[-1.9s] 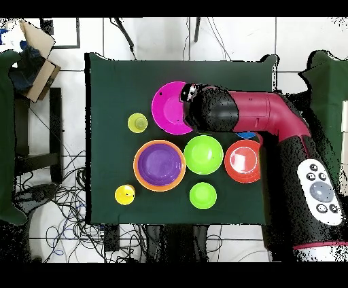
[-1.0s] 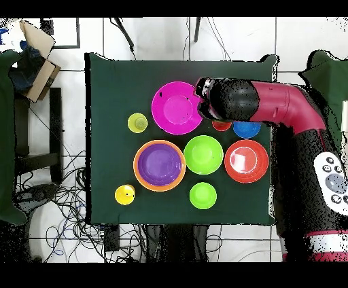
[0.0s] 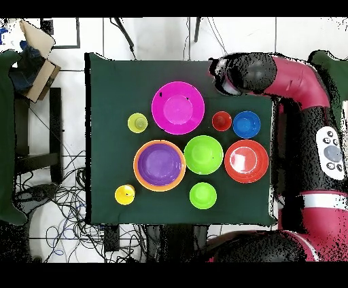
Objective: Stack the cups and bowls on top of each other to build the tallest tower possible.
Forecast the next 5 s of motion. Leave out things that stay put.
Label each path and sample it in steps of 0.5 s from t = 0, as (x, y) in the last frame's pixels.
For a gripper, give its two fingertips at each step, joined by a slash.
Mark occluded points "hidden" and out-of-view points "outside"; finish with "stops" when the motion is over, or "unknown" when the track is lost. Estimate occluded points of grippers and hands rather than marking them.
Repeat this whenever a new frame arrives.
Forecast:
gripper: (217, 68)/(227, 74) (211, 63)/(221, 69) (203, 64)/(213, 69) (203, 62)/(215, 67) (209, 69)/(220, 74) (207, 77)/(218, 82) (204, 80)/(215, 84) (202, 83)/(214, 86) (208, 86)/(219, 89) (214, 83)/(225, 87) (216, 89)/(226, 93)

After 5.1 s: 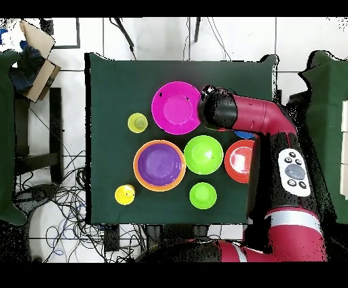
gripper: (213, 90)/(224, 94) (206, 93)/(216, 98) (206, 99)/(216, 104) (210, 103)/(219, 109) (215, 109)/(223, 116) (217, 112)/(224, 119) (212, 117)/(220, 124) (209, 123)/(212, 126) (214, 120)/(214, 120) (216, 119)/(216, 119) (212, 112)/(212, 112)

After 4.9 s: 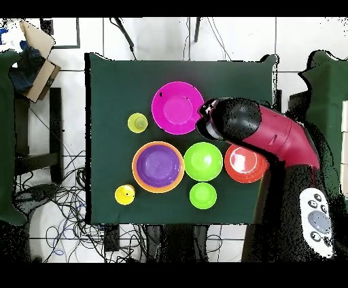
small red cup: hidden hidden (162, 117) (146, 121) (145, 132) (156, 141) (159, 148) (158, 155) (158, 156) stops
gripper: (217, 117)/(217, 117) (202, 106)/(202, 106) (165, 100)/(165, 100) (143, 106)/(143, 106) (137, 117)/(137, 117) (147, 129)/(147, 129) (154, 137)/(154, 137) (153, 145)/(153, 145) (152, 149)/(152, 149) stops

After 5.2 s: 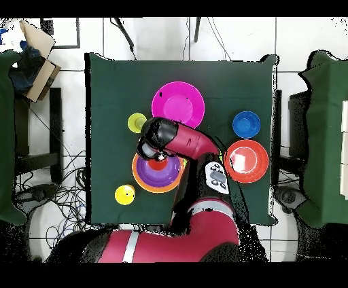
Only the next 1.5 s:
gripper: (153, 151)/(153, 151) (151, 155)/(151, 155) (148, 148)/(155, 155) (146, 148)/(154, 155)

